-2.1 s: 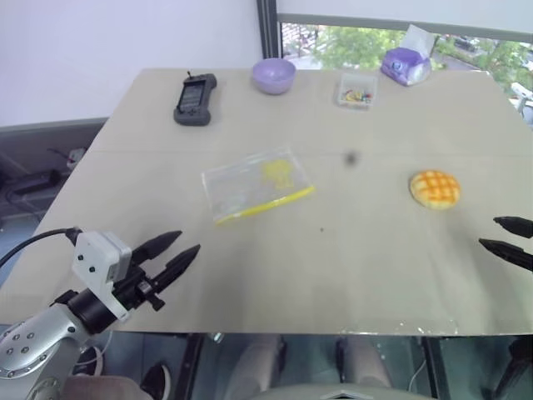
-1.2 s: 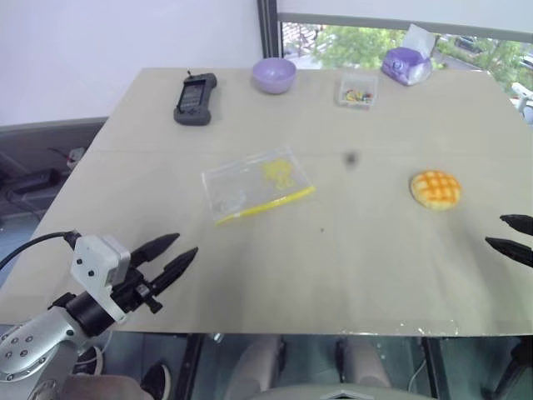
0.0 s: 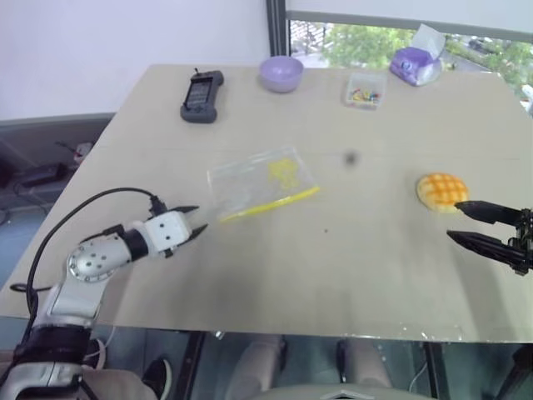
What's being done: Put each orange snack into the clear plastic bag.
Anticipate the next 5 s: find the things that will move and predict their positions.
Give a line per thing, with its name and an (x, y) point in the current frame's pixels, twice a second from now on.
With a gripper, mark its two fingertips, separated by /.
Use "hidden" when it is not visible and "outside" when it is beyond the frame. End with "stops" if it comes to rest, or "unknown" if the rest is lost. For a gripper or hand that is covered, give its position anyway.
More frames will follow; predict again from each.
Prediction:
clear plastic bag with yellow zipper: (262, 183) (262, 183) (254, 185) (252, 185) (261, 185) (271, 184) (281, 183) (282, 182) (283, 182) (286, 181) (289, 182)
round orange bun: (442, 193) (442, 193) (433, 188) (430, 187) (434, 189) (436, 190) (438, 191) (436, 190) (436, 190) (436, 190) (440, 192)
left gripper: (199, 207)/(207, 224) (222, 193)/(227, 210) (214, 194)/(218, 212) (199, 191)/(199, 207) (206, 185)/(205, 198) (225, 183)/(225, 192) (244, 180)/(245, 186) (234, 181)/(258, 202) (226, 179)/(256, 191) (239, 184)/(267, 197) (243, 188)/(257, 193)
right gripper: (455, 204)/(446, 232) (455, 204)/(446, 232) (454, 207)/(445, 234) (456, 206)/(445, 232) (456, 202)/(445, 229) (456, 199)/(444, 226) (456, 196)/(443, 224) stops

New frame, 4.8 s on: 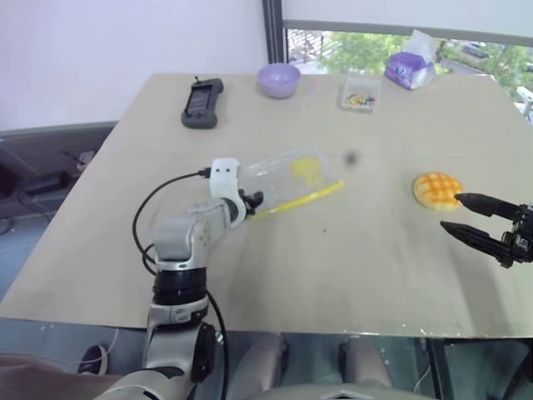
clear plastic bag with yellow zipper: (288, 182) (291, 182) (298, 167) (302, 163) (306, 160) (308, 155) (305, 166) (302, 176) (305, 181) (308, 174) (304, 175)
round orange bun: (438, 191) (442, 193) (442, 193) (440, 191) (437, 190) (435, 189) (432, 187) (430, 185) (427, 182) stops
left gripper: (242, 187)/(262, 193) (243, 191)/(248, 193) (257, 161)/(261, 164) (268, 155)/(271, 158) (279, 150)/(282, 152) (286, 146)/(288, 148) (283, 161)/(290, 169) (281, 176)/(292, 190) (278, 192)/(290, 210) (269, 184)/(281, 207) (285, 185)/(302, 224)
right gripper: (454, 196)/(440, 223) (455, 198)/(441, 224) (452, 195)/(438, 223) (418, 181)/(405, 206) (384, 168)/(371, 189) (360, 164)/(351, 175) (356, 162)/(350, 170) (353, 160)/(349, 165) (352, 156)/(349, 160) (351, 151)/(349, 154) (344, 151)/(342, 154)

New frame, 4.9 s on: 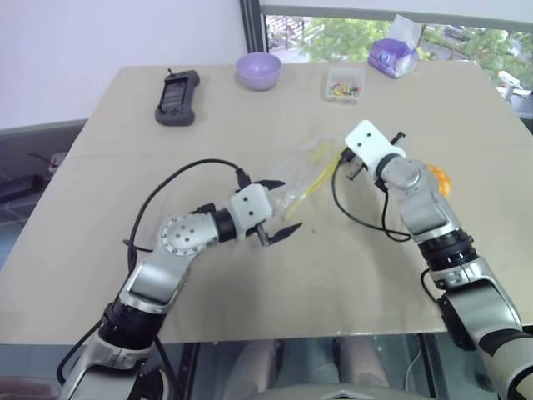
clear plastic bag with yellow zipper: (304, 175) (304, 173) (306, 171) (305, 170) (305, 169) (318, 168) (316, 170) (315, 170) stops
left gripper: (285, 182)/(302, 223) (285, 194)/(303, 227) (292, 198)/(306, 222) (293, 198)/(301, 211) (293, 198)/(297, 201) (282, 188)/(285, 191) stops
right gripper: (345, 151)/(342, 154) (343, 149)/(341, 152) (343, 149)/(341, 152) (343, 147)/(341, 150) (343, 145)/(341, 148) (373, 162)/(360, 182) (395, 184)/(383, 205) (398, 185)/(385, 207) (396, 181)/(382, 205) (399, 177)/(381, 208) (385, 188)/(380, 197)

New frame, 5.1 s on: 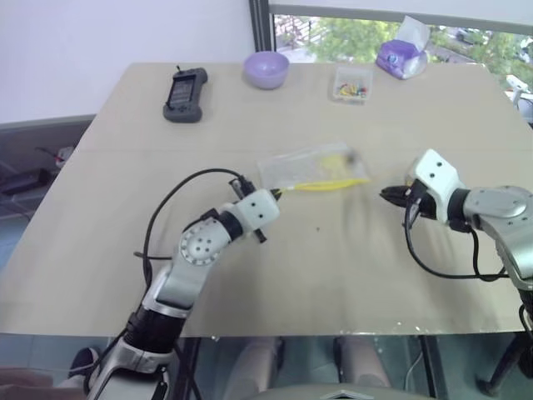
round orange bun: (431, 185) (429, 184) (428, 183) (427, 182) (426, 182) (426, 182) (428, 183) (428, 182) (430, 182) (430, 183) (389, 176)
left gripper: (279, 190)/(281, 193) (283, 186)/(286, 188) (286, 186)/(289, 188) (291, 186)/(294, 188) (294, 185)/(296, 188) (293, 185)/(295, 188) (288, 184)/(291, 187) (286, 184)/(289, 186) stops
right gripper: (381, 191)/(379, 194) (331, 180)/(330, 184) (327, 170)/(326, 173) (321, 159)/(316, 181) (317, 157)/(312, 192) (315, 157)/(313, 193) (383, 146)/(365, 180) (440, 149)/(412, 172) (431, 162)/(411, 180) (428, 176)/(420, 184) (388, 171)/(384, 177)

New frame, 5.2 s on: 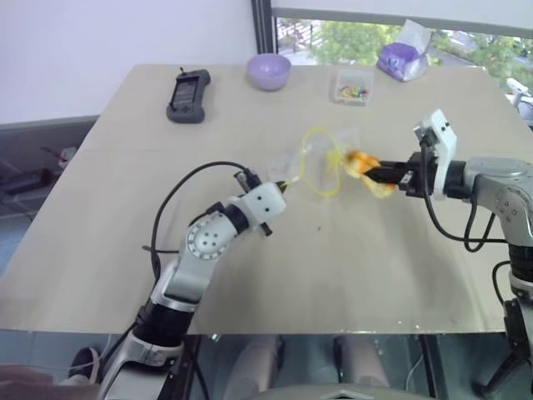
clear plastic bag with yellow zipper: (316, 162) (321, 168) (321, 169) (310, 166) (307, 159) (319, 167) (324, 171) (322, 171) (321, 171) (333, 138) (337, 147)
round orange bun: (368, 173) (379, 173) (352, 187) (334, 176) (316, 162) (326, 169) (334, 177) (334, 177) (336, 176) (338, 148) (344, 153)
left gripper: (285, 182)/(287, 185) (286, 181)/(289, 183) (292, 181)/(295, 183) (303, 182)/(306, 185) (310, 181)/(312, 184) (307, 179)/(309, 181) (302, 177)/(304, 179) (300, 177)/(302, 180) (299, 178)/(301, 181) (289, 110)/(291, 113) (295, 141)/(297, 144)
right gripper: (367, 168)/(364, 173) (377, 167)/(374, 174) (351, 181)/(348, 188) (331, 171)/(329, 176) (330, 152)/(320, 169) (342, 153)/(325, 175) (388, 155)/(371, 185) (397, 160)/(386, 184) (372, 171)/(370, 176) (389, 107)/(387, 112) (383, 120)/(379, 135)

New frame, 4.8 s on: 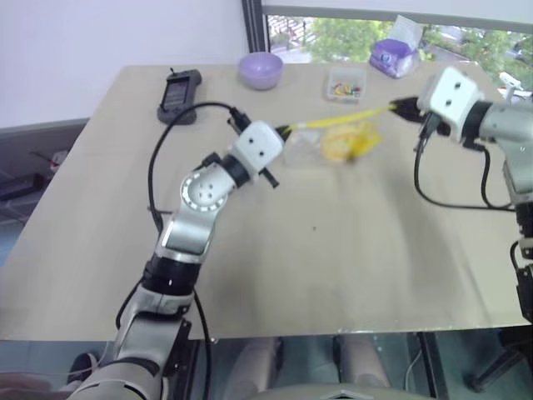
clear plastic bag with yellow zipper: (335, 139) (340, 158) (348, 171) (349, 173) (349, 173) (348, 173) (348, 173) (348, 173) (349, 173) (346, 173) (340, 170)
round orange bun: (343, 143) (346, 168) (353, 174) (355, 175) (355, 176) (354, 176) (353, 176) (353, 176) (354, 176) (353, 175) (348, 174)
left gripper: (289, 126)/(291, 129) (303, 163)/(306, 167) (306, 167)/(308, 170) (310, 164)/(313, 167) (311, 165)/(314, 168) (311, 166)/(313, 169) (311, 168)/(313, 171) (311, 168)/(313, 171) (311, 168)/(313, 171) (311, 163)/(313, 167) (297, 156)/(300, 160)
right gripper: (391, 103)/(389, 108) (371, 144)/(364, 174) (322, 125)/(321, 159) (316, 152)/(316, 167) (316, 158)/(316, 168) (318, 158)/(319, 169) (320, 158)/(321, 169) (320, 160)/(321, 168) (320, 162)/(321, 168) (326, 160)/(327, 165) (357, 147)/(357, 153)

